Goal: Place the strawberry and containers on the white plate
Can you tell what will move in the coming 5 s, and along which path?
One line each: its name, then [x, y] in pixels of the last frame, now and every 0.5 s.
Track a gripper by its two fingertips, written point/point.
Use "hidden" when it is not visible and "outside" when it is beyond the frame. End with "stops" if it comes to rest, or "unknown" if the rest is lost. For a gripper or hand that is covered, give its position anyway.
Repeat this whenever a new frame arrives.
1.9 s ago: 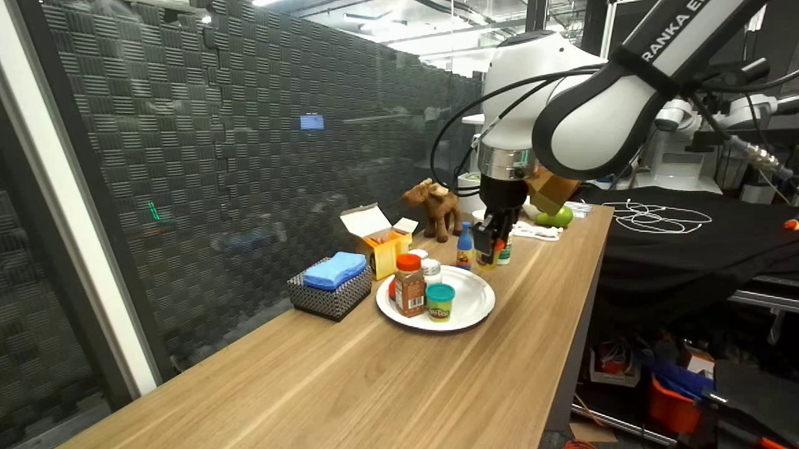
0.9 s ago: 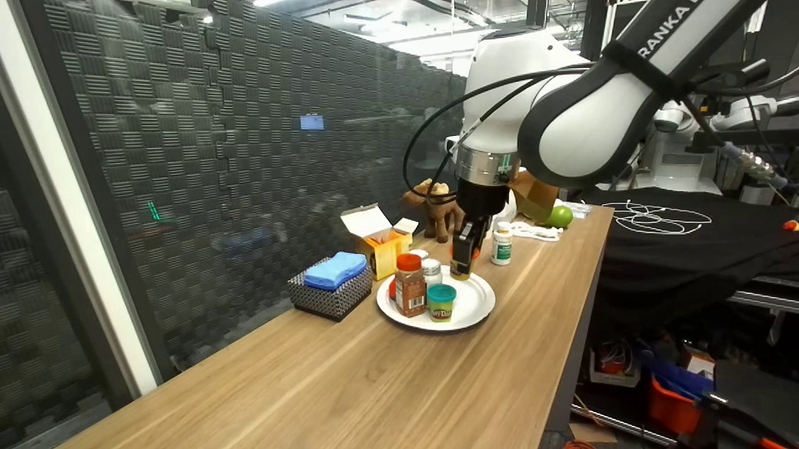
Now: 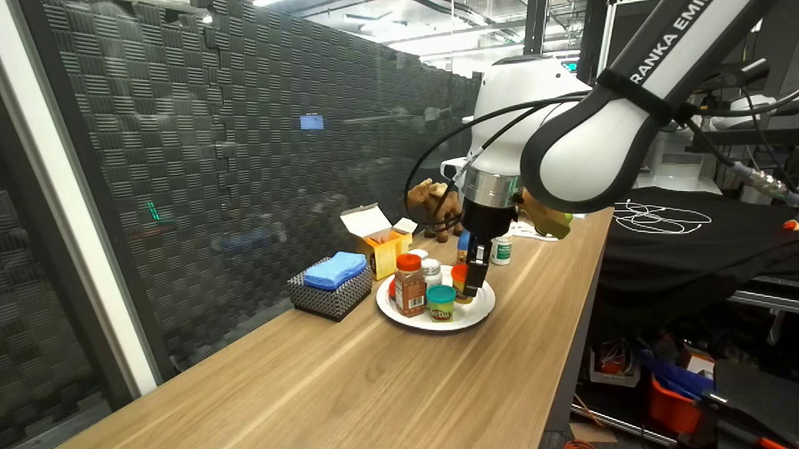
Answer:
white pill bottle with green label: [501, 247] [501, 247] [501, 247] [501, 247] [501, 247] [501, 247] [501, 247] [501, 246] [504, 238] [502, 202] [488, 212]
gripper: [471, 276]/[469, 295] [473, 287]/[474, 306] [471, 286]/[472, 305] [470, 259]/[467, 289] [502, 233]/[487, 256] [522, 215]/[496, 230] [517, 221]/[488, 234] [513, 232]/[497, 239] [516, 227]/[500, 233] [516, 188]/[499, 198] [484, 179]/[470, 190]

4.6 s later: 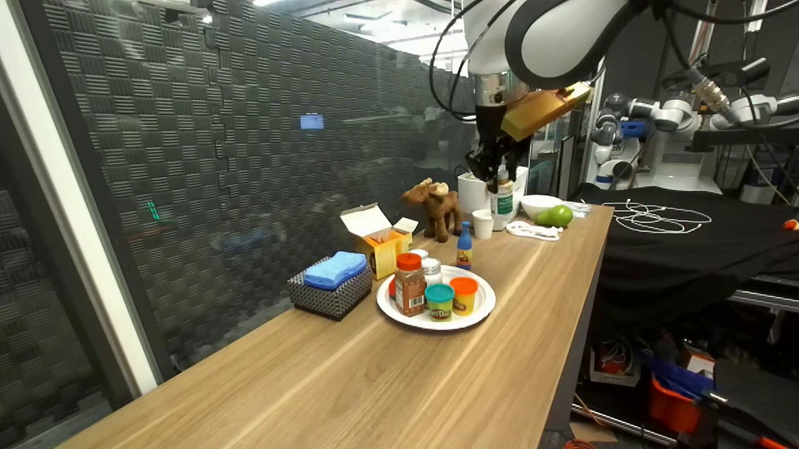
white pill bottle with green label: [502, 195] [484, 216] [466, 238] [454, 252] [446, 259] [444, 260] stops
gripper: [510, 180]/[494, 191] [480, 183]/[467, 195] [469, 217]/[455, 227] [463, 237]/[449, 246] [454, 244]/[440, 253] [452, 245]/[437, 253] [448, 249]/[433, 257] [450, 243]/[429, 254] [452, 220]/[421, 235] [475, 213]/[443, 225] [486, 220]/[452, 229]

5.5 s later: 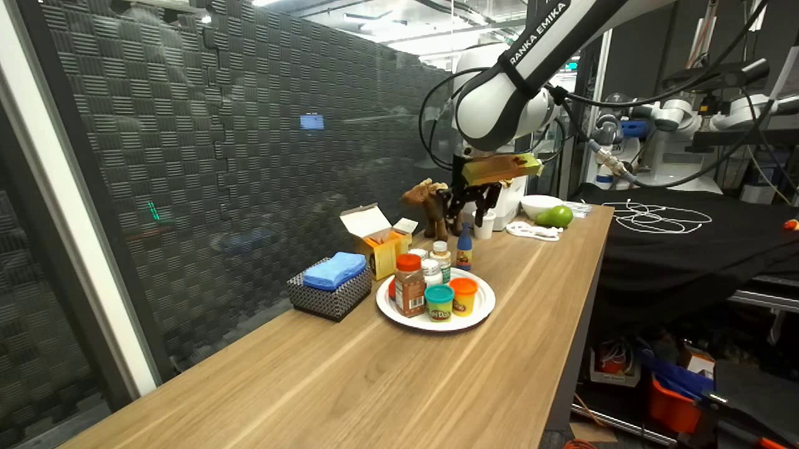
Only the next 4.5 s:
small blue bottle: [464, 248] [466, 248] [471, 245] [471, 248] [471, 261] [462, 266] [458, 271] stops
gripper: [478, 226]/[454, 232] [471, 230]/[464, 232] [475, 222]/[467, 224] [475, 225]/[466, 228] [477, 242]/[468, 245] [466, 245]/[458, 247] [463, 250]/[455, 252] [468, 252]/[450, 258] [477, 234]/[439, 246] [486, 181]/[457, 201]

